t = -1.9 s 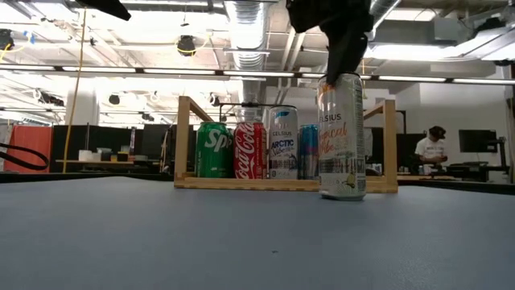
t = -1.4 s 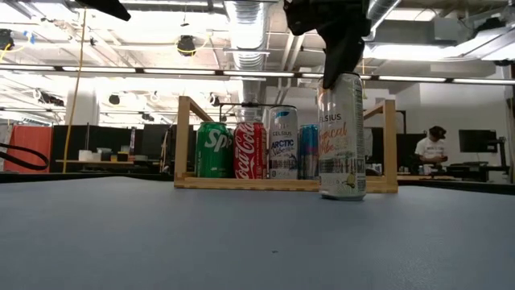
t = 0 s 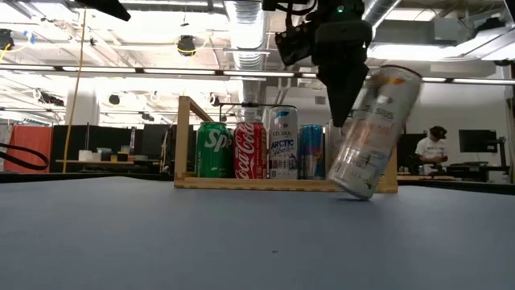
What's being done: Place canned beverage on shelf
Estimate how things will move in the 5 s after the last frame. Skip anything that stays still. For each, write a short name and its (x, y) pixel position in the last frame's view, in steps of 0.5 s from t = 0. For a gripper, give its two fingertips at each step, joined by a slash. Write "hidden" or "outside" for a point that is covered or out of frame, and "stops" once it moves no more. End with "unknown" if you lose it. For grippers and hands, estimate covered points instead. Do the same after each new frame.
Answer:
white Celsius Tropical Vibe can: (375, 133) (449, 175) (450, 178) (447, 178) (445, 166) (426, 112) (363, 91) (338, 104) (342, 111) (346, 118) (357, 136)
right gripper: (338, 126)/(343, 122) (381, 121)/(389, 116) (482, 131)/(501, 127) (501, 181)/(513, 183) (491, 176)/(513, 184) (465, 113)/(484, 114) (393, 94)/(408, 94) (358, 100)/(376, 102) (344, 96)/(371, 98) (330, 91)/(366, 94) (334, 107)/(375, 109)

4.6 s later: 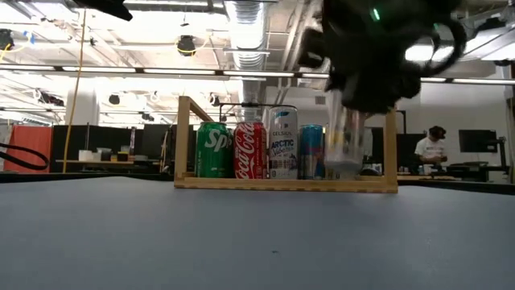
white Celsius Tropical Vibe can: (347, 119) (357, 138) stops
right gripper: (327, 90)/(365, 93) (334, 110)/(375, 111) (332, 116)/(383, 123) (329, 113)/(380, 120) (324, 106)/(368, 104) (319, 99)/(356, 89) (318, 101)/(352, 89) (324, 120)/(361, 108) (331, 139)/(371, 127) (337, 143)/(372, 132) (337, 140)/(369, 130)

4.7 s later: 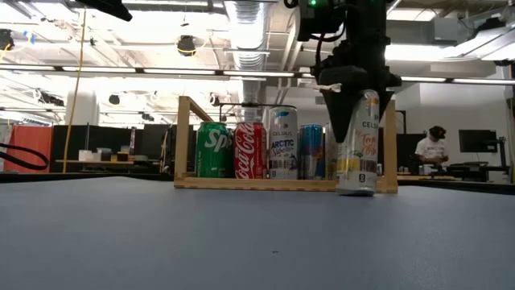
white Celsius Tropical Vibe can: (358, 143) (353, 138) (349, 134) (344, 132) (345, 135) (346, 144) (343, 144) (345, 145) stops
right gripper: (340, 143)/(372, 132) (335, 138)/(367, 128) (331, 133)/(362, 124) (327, 132)/(356, 122) (331, 139)/(355, 126) (334, 152)/(357, 133) (328, 148)/(359, 129) (330, 151)/(362, 131) (332, 155)/(363, 134) stops

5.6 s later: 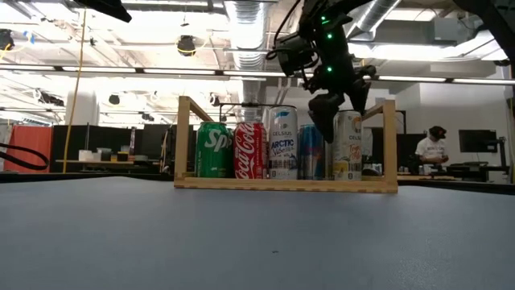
left gripper: (129, 22)/(132, 18) (129, 22)/(132, 18) (129, 22)/(132, 18) (129, 21)/(133, 17) (130, 21)/(133, 17) (130, 21)/(133, 17) (130, 21)/(133, 17) (130, 21)/(133, 17) (116, 18)/(120, 14) (103, 15)/(107, 11) (112, 11)/(116, 7)
right gripper: (330, 143)/(362, 116) (315, 128)/(347, 106) (307, 116)/(332, 101) (311, 122)/(330, 111) (309, 126)/(327, 117) (315, 135)/(332, 124) (306, 114)/(324, 107) (294, 85)/(312, 85) outside outside outside

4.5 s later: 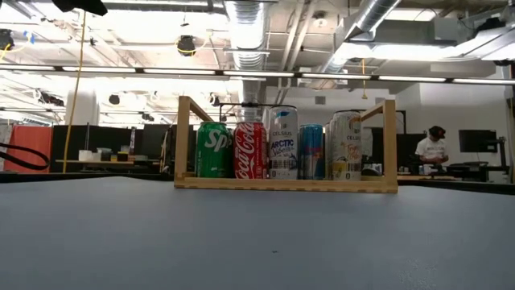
blue Red Bull can: hidden hidden hidden hidden hidden hidden (34, 101) (158, 88) (287, 84) (325, 101) (332, 117)
left gripper: (103, 15)/(107, 11) (112, 11)/(116, 7) (112, 11)/(116, 7) (112, 11)/(116, 7) (112, 11)/(116, 7) (112, 11)/(116, 7) (112, 11)/(116, 7) (112, 10)/(116, 6) (114, 9)/(117, 5) (118, 9)/(121, 5) (119, 9)/(122, 5)
right gripper: outside outside outside outside (0, 112)/(5, 106) (0, 107)/(28, 105) (0, 103)/(51, 104) (120, 89)/(175, 92) (249, 85)/(296, 88) (298, 100)/(334, 102) (308, 114)/(342, 116)

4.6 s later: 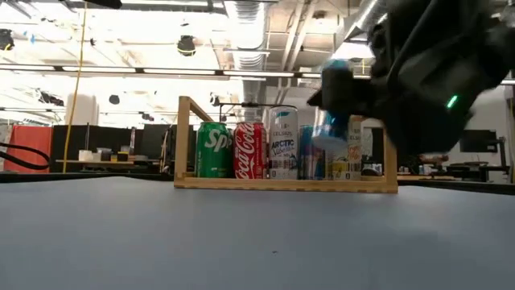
blue Red Bull can: (333, 105) (332, 120) (330, 134) (324, 144) (315, 146) (315, 149) (315, 149) (315, 150) (315, 150) (312, 150) (310, 150)
right gripper: (308, 102)/(342, 105) (308, 117)/(342, 119) (308, 131)/(341, 133) (304, 140)/(336, 140) (298, 143)/(329, 143) (297, 151)/(331, 151) (293, 157)/(336, 155) (292, 161)/(339, 159) (298, 160)/(342, 160) (299, 162)/(334, 161) (299, 164)/(327, 162)

